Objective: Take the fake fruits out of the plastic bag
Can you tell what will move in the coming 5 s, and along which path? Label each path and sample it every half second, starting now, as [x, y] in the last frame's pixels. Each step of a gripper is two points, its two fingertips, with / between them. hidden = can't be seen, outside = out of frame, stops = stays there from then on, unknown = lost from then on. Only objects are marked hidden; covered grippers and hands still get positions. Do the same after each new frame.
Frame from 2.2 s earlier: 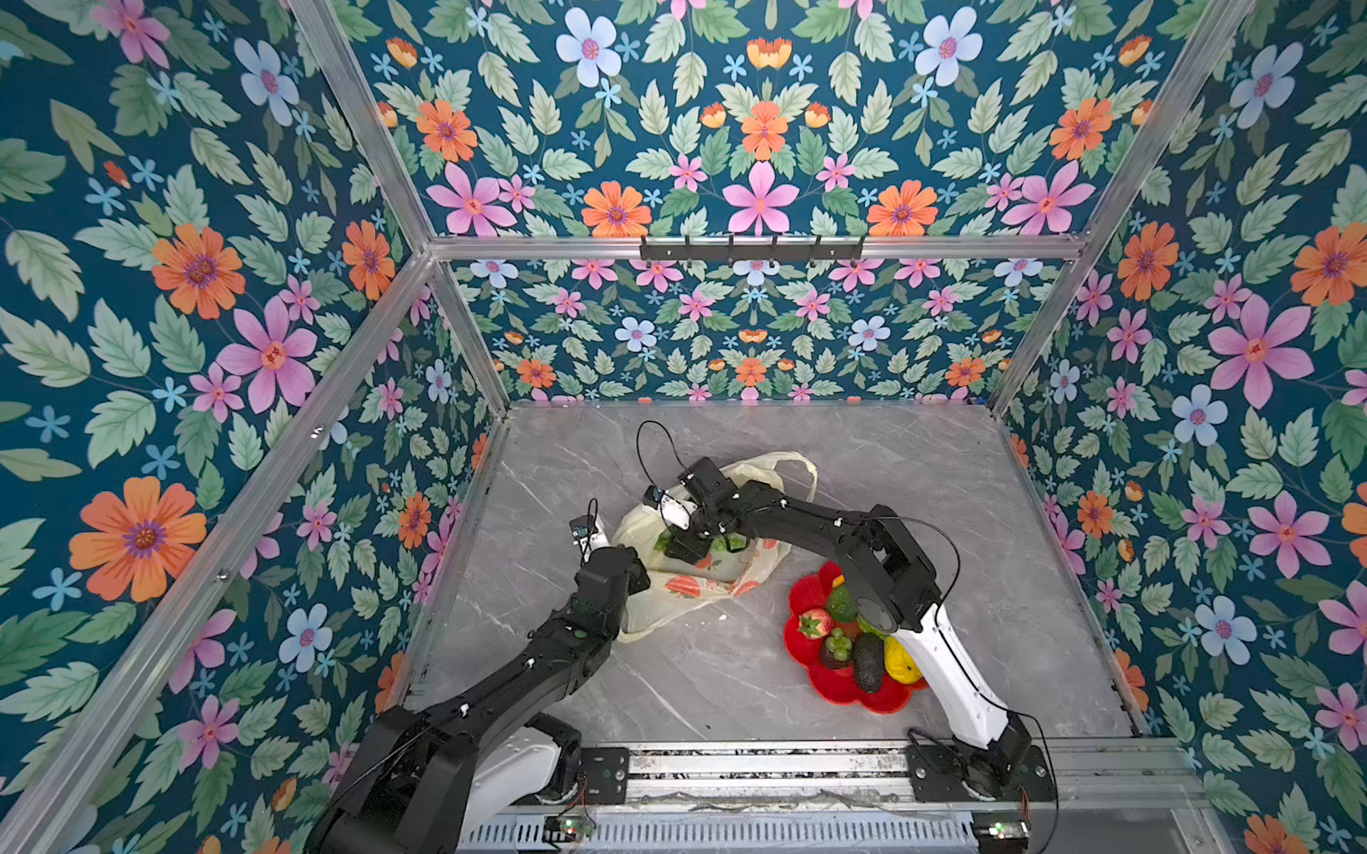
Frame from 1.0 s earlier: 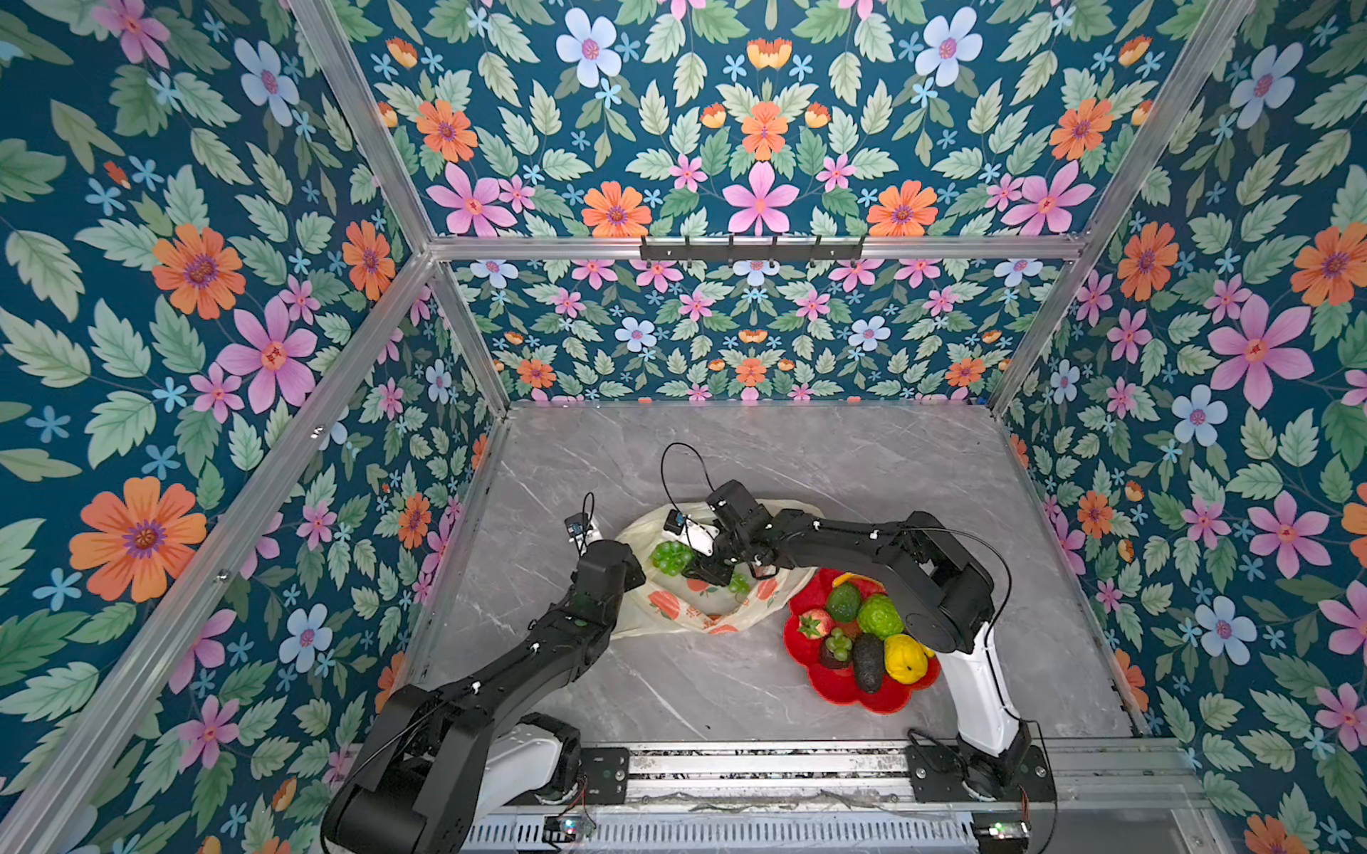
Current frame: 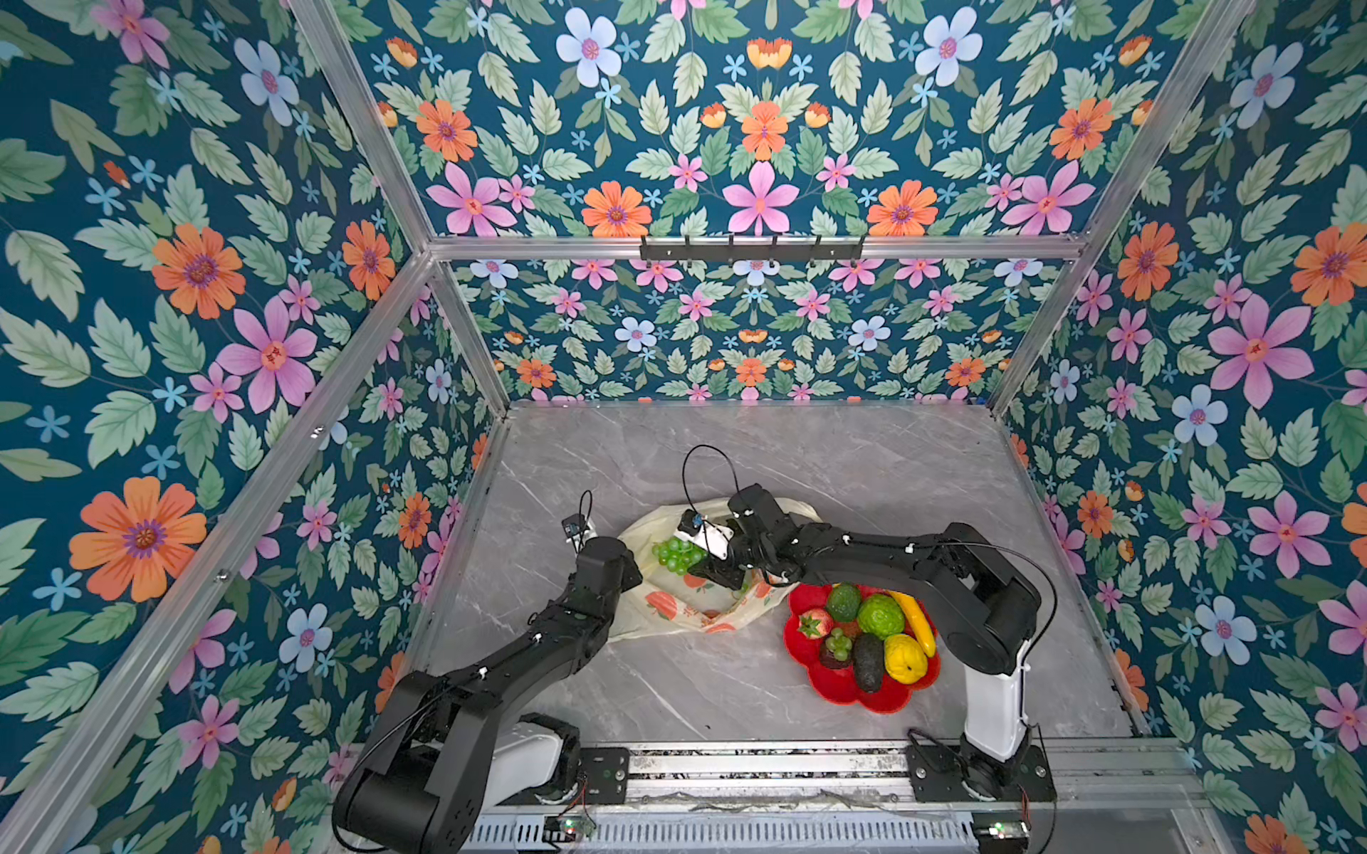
green grape bunch: [703, 564] [706, 547] [735, 537] [801, 570] [822, 634] [830, 652] stops
robot's right gripper: [690, 569]/[698, 548] [689, 553]/[697, 532] [712, 536]/[724, 515] [778, 579]/[793, 559] [805, 642]/[821, 622] [818, 662]/[836, 644] [815, 658]/[835, 638] [816, 667]/[838, 646] [811, 667]/[838, 642] [810, 663]/[842, 636] [820, 670]/[843, 653]

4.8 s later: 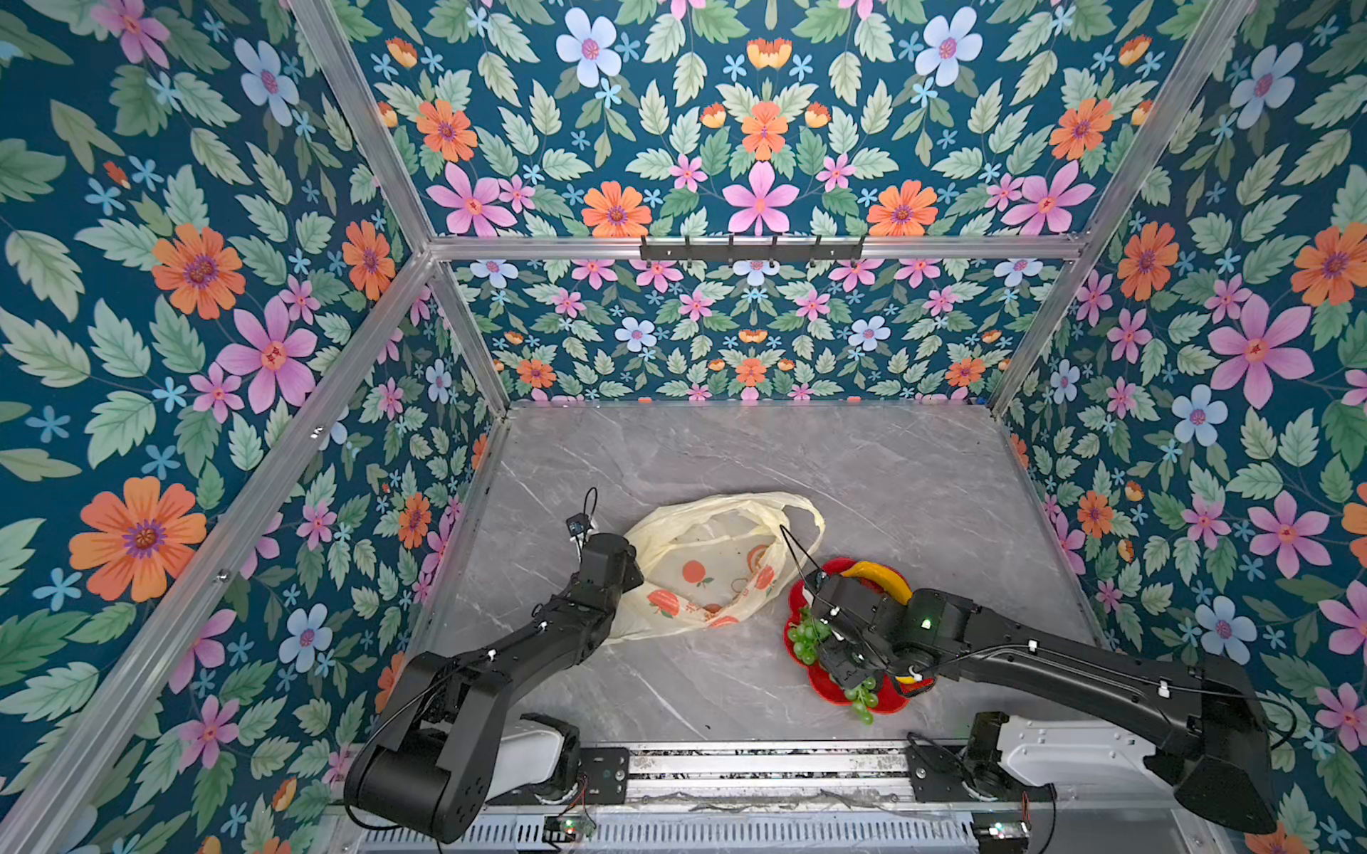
green grape bunch: [833, 662] [835, 660] [837, 660] [837, 660] [837, 660] [836, 659] [832, 658] [822, 654] [800, 642] [767, 633] [738, 628]
cream plastic bag: [711, 564] [711, 562] [722, 542] [759, 484] [772, 469] [782, 459] stops
red flower-shaped bowl: [861, 636] [861, 636] [861, 636] [861, 636] [861, 636] [860, 636] [855, 634] [843, 629] [817, 617] [782, 606] [753, 601]
yellow banana: [891, 591] [891, 591] [891, 591] [891, 591] [891, 591] [889, 591] [883, 588] [869, 582] [839, 570] [800, 559] [772, 554]
yellow lemon: [910, 660] [910, 660] [910, 658] [910, 658] [910, 658] [909, 657] [904, 656] [891, 648] [865, 630] [828, 615] [798, 606]
bumpy light green fruit: hidden hidden [880, 615] [880, 615] [880, 615] [879, 614] [875, 613] [861, 607] [833, 593] [795, 582] [766, 576]
dark green lime: hidden hidden [846, 596] [846, 596] [846, 596] [845, 595] [840, 594] [827, 590] [799, 580] [761, 573] [730, 570]
dark avocado: hidden hidden [874, 660] [874, 660] [874, 660] [872, 659] [868, 658] [856, 652] [832, 638] [799, 625] [770, 616]
red strawberry: hidden hidden [814, 611] [814, 611] [814, 611] [813, 611] [808, 611] [796, 607] [770, 601] [735, 596] [706, 596]
robot's left gripper: [615, 557]/[617, 557] [615, 558]/[617, 557] [629, 520]/[630, 520] [681, 450]/[682, 450] [708, 433]/[716, 430] [683, 430]/[719, 424] [626, 506]/[672, 496] [587, 543]/[639, 529] stops
robot's right gripper: [821, 662]/[846, 643] [815, 668]/[843, 647] [846, 600]/[888, 598] [906, 598]/[958, 630] [912, 624]/[959, 665] [898, 627]/[940, 668] [888, 621]/[930, 660] [871, 617]/[913, 654] [842, 601]/[886, 633] [805, 588]/[848, 616] [771, 580]/[815, 604]

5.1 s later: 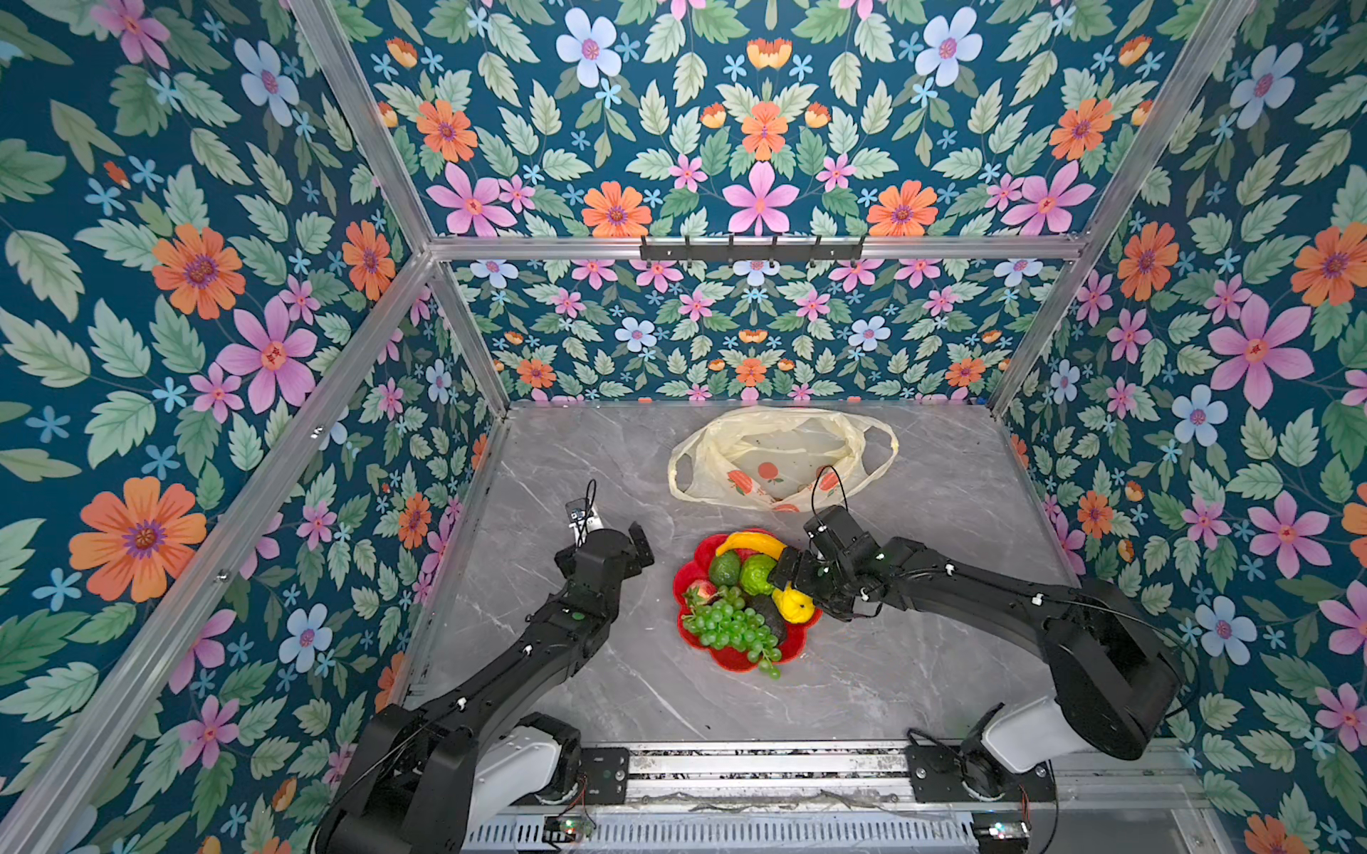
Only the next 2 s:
robot's left gripper: [584, 543]/[636, 526] [582, 542]/[634, 526] [548, 524]/[604, 501] [511, 546]/[566, 525] [523, 532]/[579, 519]
robot's right gripper: [770, 578]/[814, 602] [788, 584]/[836, 603] [843, 540]/[898, 544] [907, 530]/[966, 535] [906, 537]/[960, 540]

